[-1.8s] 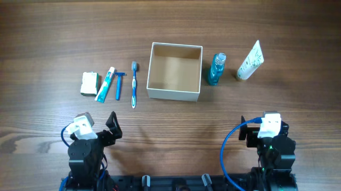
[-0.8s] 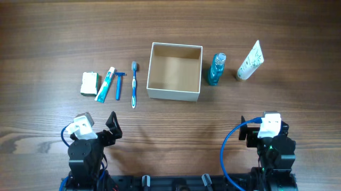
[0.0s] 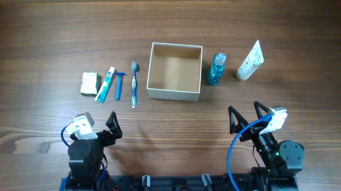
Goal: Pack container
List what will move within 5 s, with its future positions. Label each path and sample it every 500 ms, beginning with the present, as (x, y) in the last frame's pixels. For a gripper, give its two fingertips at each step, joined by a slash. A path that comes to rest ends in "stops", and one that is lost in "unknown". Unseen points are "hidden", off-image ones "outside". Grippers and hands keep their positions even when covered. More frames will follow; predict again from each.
blue mouthwash bottle: (216, 70) (216, 70) (216, 70) (216, 70) (216, 70) (216, 70) (216, 70) (216, 70) (217, 69) (218, 63) (211, 61)
robot's right gripper: (231, 107)/(254, 102) (243, 78)/(269, 77) (240, 38)/(264, 39) (212, 52)/(238, 52) (209, 57)/(232, 59) (209, 62)/(228, 64) (211, 62)/(228, 64) (212, 63)/(227, 65) (217, 63)/(223, 64) (228, 57)/(236, 58) (194, 58)/(202, 58)

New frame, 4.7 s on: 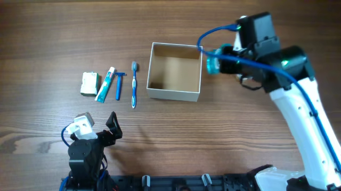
blue mouthwash bottle: (218, 59) (207, 62) (195, 64) (193, 61) stops
white lotion tube: (250, 63) (250, 63) (250, 63) (250, 63) (250, 63) hidden (250, 63) (250, 63) (248, 65) (246, 66) (226, 73)
robot's right gripper: (219, 59)/(228, 60) (188, 59)/(196, 59) (190, 61)/(197, 62) (187, 54)/(205, 56) (190, 57)/(212, 59) (221, 50)/(253, 51) (260, 42)/(287, 46) (255, 52)/(266, 53) (259, 55)/(259, 55) (265, 54)/(266, 55) (237, 71)/(238, 71)

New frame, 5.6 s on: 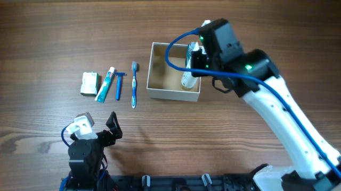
white lotion tube: (192, 68) (193, 71) (191, 73) stops
robot's left gripper: (89, 121)/(114, 114) (89, 121)/(114, 114) (89, 121)/(114, 113) (89, 121)/(114, 113) (89, 121)/(114, 114) (89, 121)/(114, 114) (85, 119)/(110, 111) (102, 117)/(123, 112) (90, 101)/(114, 91) (73, 67)/(102, 60) (64, 83)/(90, 81)
robot's right gripper: (198, 58)/(198, 58) (196, 59)/(197, 59) (190, 61)/(196, 60) (187, 60)/(209, 58) (234, 46)/(267, 51) (271, 40)/(304, 54) stops

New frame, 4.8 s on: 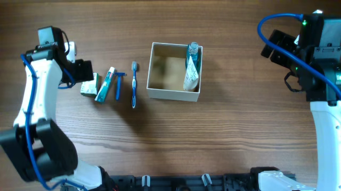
green and white soap packet: (90, 84) (90, 84) (90, 84) (89, 84) (89, 83) (102, 70) (140, 61) (169, 63) (175, 72) stops
robot's left gripper: (65, 81)/(90, 77) (66, 79)/(92, 79) (72, 81)/(96, 82) (79, 86)/(99, 86) (82, 86)/(95, 85) (86, 75)/(97, 73) (147, 56)/(159, 57) (163, 65)/(174, 66) (158, 66)/(179, 67) (110, 62)/(136, 62) (86, 79)/(108, 79)

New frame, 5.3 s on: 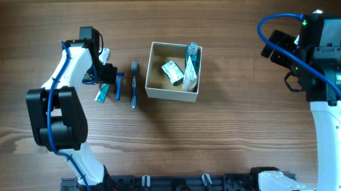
small toothpaste tube: (106, 85) (105, 87) (105, 90) (126, 67) (163, 67) (168, 74) stops
blue razor: (119, 85) (119, 85) (119, 85) (119, 85) (119, 85) hidden (119, 85) (119, 85) (118, 89) (136, 88) (158, 86)
robot's left gripper: (94, 80)/(113, 82) (101, 84)/(111, 85) (105, 90)/(106, 90) (129, 62)/(129, 62) (171, 65)/(173, 65) (149, 59)/(163, 60) (105, 79)/(122, 75) (114, 89)/(124, 87) (118, 89)/(119, 89) (134, 63)/(134, 63) (172, 65)/(173, 65)

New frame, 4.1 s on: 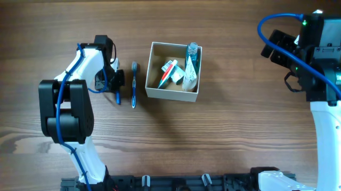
blue razor: (118, 90) (140, 87) (163, 85) (180, 83) stops
blue and white toothbrush: (134, 85) (134, 85) (134, 85) (134, 85) (134, 85) (134, 85) (129, 83) (129, 74) (151, 55) (168, 67) (173, 72)
robot's left gripper: (118, 92)/(118, 92) (147, 58)/(148, 58) (168, 68)/(175, 69) (133, 55)/(162, 57) (120, 70)/(143, 68) (124, 83)/(140, 82) (131, 87)/(132, 87) (124, 70)/(124, 70) (161, 47)/(162, 47) (155, 66)/(171, 68) (119, 62)/(151, 64)

